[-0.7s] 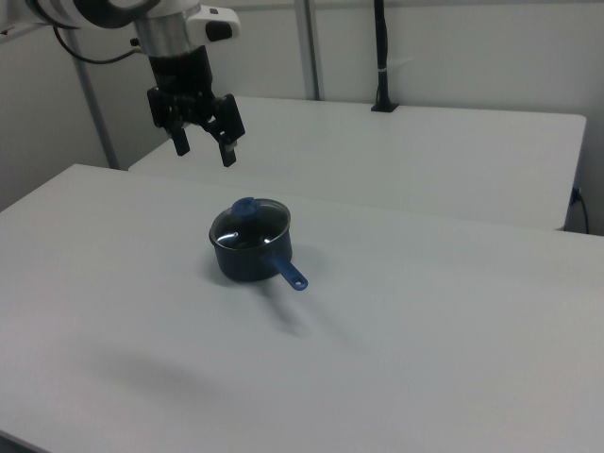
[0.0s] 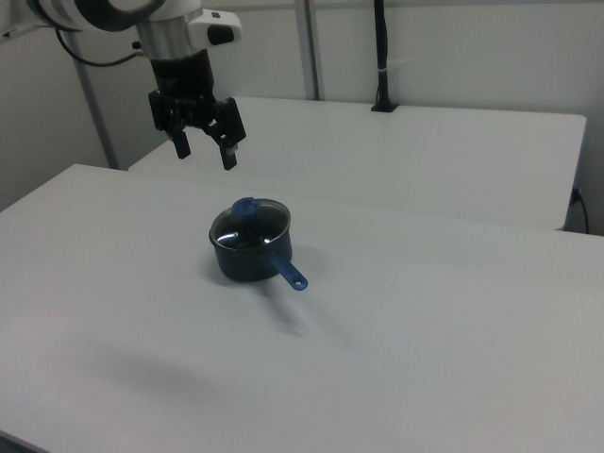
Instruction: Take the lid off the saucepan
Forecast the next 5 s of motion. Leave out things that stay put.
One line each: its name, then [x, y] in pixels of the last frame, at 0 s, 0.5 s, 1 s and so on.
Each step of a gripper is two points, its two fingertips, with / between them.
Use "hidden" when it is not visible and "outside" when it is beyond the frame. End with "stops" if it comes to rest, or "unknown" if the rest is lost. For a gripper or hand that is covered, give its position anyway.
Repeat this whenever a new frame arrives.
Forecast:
glass lid with blue knob: [249, 223] [249, 223] [249, 221] [247, 219] [246, 217] [239, 256] [231, 299] [223, 339] [218, 354] [222, 355] [227, 355]
robot gripper: [184, 157]/[230, 168] [208, 164]/[241, 180] [221, 175]/[247, 191] [228, 188]/[249, 203] [234, 202]/[252, 215] [226, 241]/[248, 253] [216, 282]/[244, 294] [206, 321]/[239, 333] [196, 341]/[235, 350] [189, 278]/[229, 290] [183, 207]/[223, 223]

